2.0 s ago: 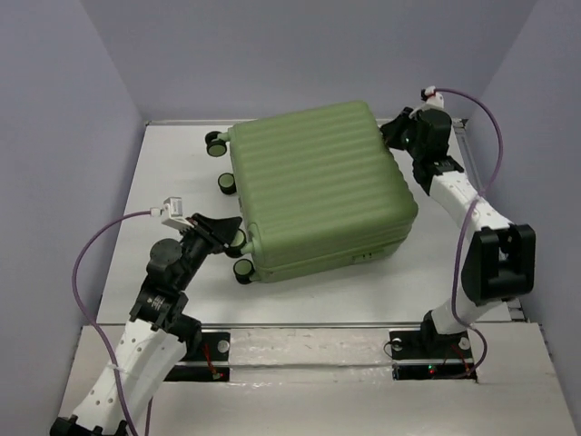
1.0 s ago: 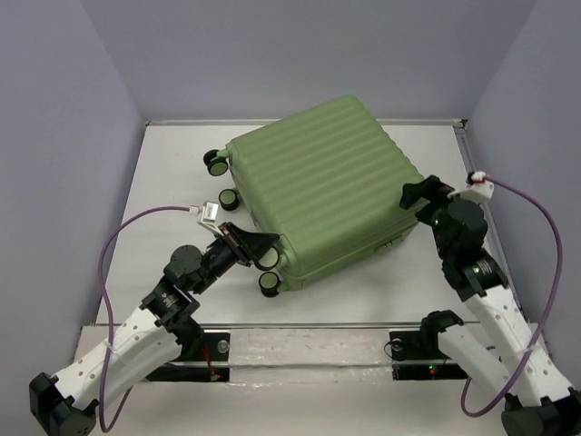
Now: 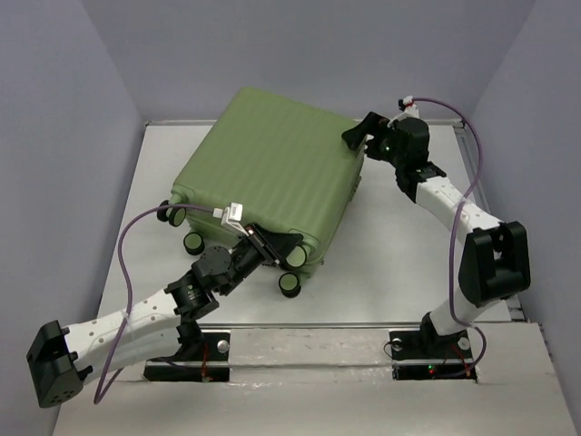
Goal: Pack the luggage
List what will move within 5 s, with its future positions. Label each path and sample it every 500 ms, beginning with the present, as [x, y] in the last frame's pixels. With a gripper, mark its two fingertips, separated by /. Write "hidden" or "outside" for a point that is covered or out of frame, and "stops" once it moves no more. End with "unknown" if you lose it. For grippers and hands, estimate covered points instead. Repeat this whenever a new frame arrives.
robot's left gripper: [300, 235]/[302, 235] [312, 234]/[314, 233] [318, 230]/[321, 230] [318, 231]/[321, 230] [318, 231]/[321, 230] [318, 231]/[320, 231] [326, 229]/[329, 229] [319, 223]/[322, 223] [322, 205]/[322, 205] [255, 203]/[271, 200] [266, 245]/[275, 245]
robot's right gripper: [342, 134]/[364, 142] [342, 232]/[346, 229] [335, 264]/[341, 260] [330, 259]/[339, 252] [330, 257]/[334, 254] [330, 261]/[330, 261] [308, 280]/[308, 280] [275, 258]/[276, 258] [273, 295]/[294, 279] [275, 277]/[304, 263] [279, 264]/[309, 250]

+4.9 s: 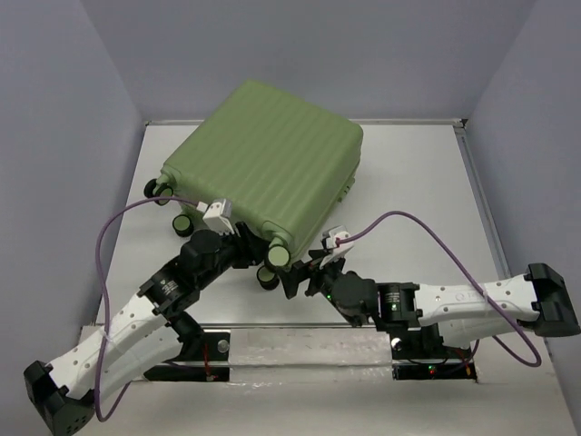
green hard-shell suitcase: [263, 175] [269, 175] [271, 175] [274, 175] [288, 172] [298, 168] [303, 167] [307, 168] [296, 168] [287, 168] [287, 168]
robot's left gripper: [259, 243]/[271, 243] [294, 248]/[299, 248] [303, 248]/[308, 249] [301, 243]/[307, 243] [246, 216]/[270, 214] [209, 228]/[241, 224] [217, 215]/[246, 213] [231, 215]/[248, 215] [249, 233]/[266, 232] stops
robot's right gripper: [277, 265]/[307, 250] [294, 254]/[323, 241] [291, 246]/[315, 235] [300, 243]/[316, 236] [341, 228]/[358, 224] [370, 207]/[388, 207] [373, 208]/[391, 208] [377, 208]/[395, 209] [376, 188]/[394, 189] [374, 200]/[392, 195] [354, 226]/[360, 224]

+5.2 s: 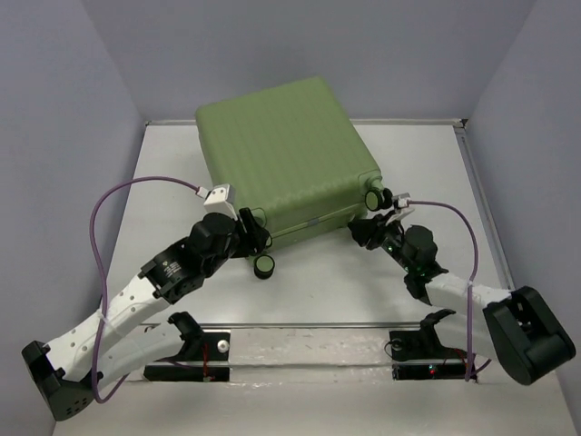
green hard-shell suitcase: [287, 168] [287, 168] [287, 168] [287, 168] [290, 169] [295, 170] [295, 169] [297, 170] [298, 170] [297, 169] [302, 170]
robot's left gripper: [249, 234]/[268, 232] [249, 234]/[268, 232] [249, 234]/[268, 232] [250, 233]/[268, 231] [251, 234]/[270, 232] [261, 235]/[281, 233] [253, 233]/[272, 231] [261, 231]/[277, 227] [261, 231]/[276, 226] [254, 232]/[275, 226] [243, 250]/[252, 246]
robot's right gripper: [349, 221]/[356, 219] [350, 212]/[358, 209] [350, 214]/[355, 213] [347, 214]/[350, 213] [337, 216]/[337, 216] [249, 262]/[250, 262] [230, 272]/[239, 265] [259, 278]/[280, 257] [254, 240]/[277, 224] [249, 239]/[264, 227] [268, 237]/[283, 225]

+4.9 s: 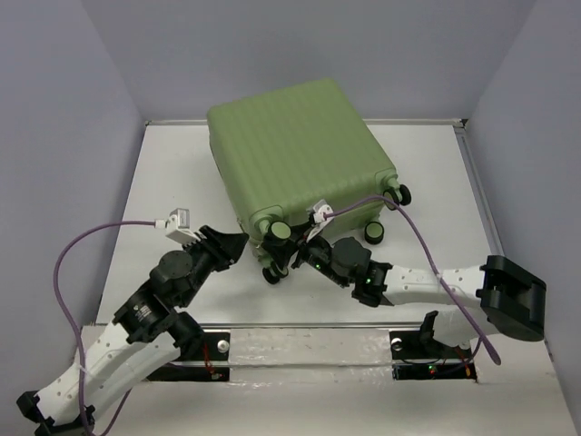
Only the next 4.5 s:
robot's left gripper: [238, 238]/[247, 234] [255, 246]/[267, 244] [262, 242]/[274, 242] [269, 242]/[271, 242] [265, 242]/[265, 242] [254, 238]/[254, 238] [177, 201]/[194, 190] [190, 203]/[215, 197] [177, 201]/[201, 199] [166, 202]/[191, 203]
robot's right gripper: [264, 238]/[278, 227] [274, 232]/[290, 221] [274, 232]/[289, 221] [273, 231]/[288, 221] [280, 234]/[295, 224] [288, 246]/[301, 234] [281, 251]/[294, 239] [255, 258]/[278, 236] [277, 260]/[301, 231] [349, 239]/[372, 215]

